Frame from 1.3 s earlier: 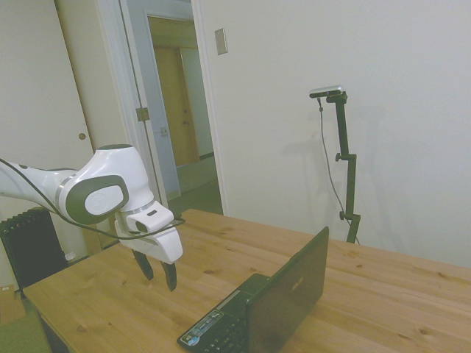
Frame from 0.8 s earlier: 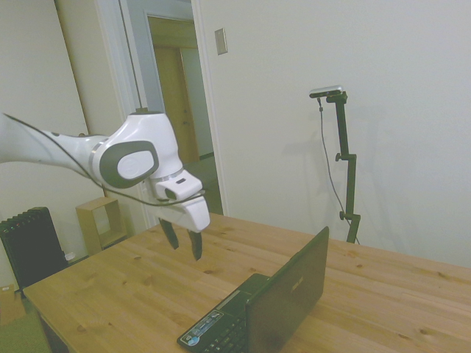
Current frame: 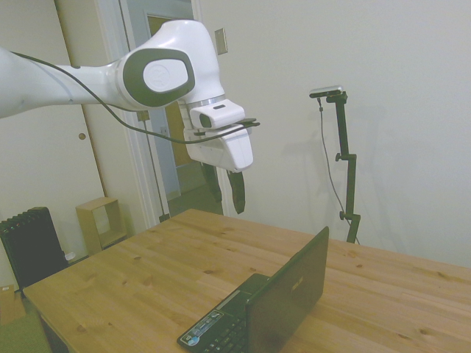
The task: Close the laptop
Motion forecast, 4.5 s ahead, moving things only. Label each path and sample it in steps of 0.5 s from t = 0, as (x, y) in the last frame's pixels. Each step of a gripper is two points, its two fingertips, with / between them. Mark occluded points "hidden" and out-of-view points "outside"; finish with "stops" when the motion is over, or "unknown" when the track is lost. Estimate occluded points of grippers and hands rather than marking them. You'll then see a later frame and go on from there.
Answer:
black laptop: (265, 309) (265, 309) (265, 309) (265, 309) (265, 309) (265, 309) (265, 309) (264, 308) (257, 302) (248, 307)
robot gripper: (219, 201)/(239, 213) (246, 225)/(274, 248) (314, 269)/(356, 309) (339, 282)/(383, 316) (333, 285)/(368, 311) (322, 287)/(346, 307) (321, 286)/(332, 294) (309, 280)/(313, 281) (276, 268)/(280, 269) (249, 278)/(252, 279)

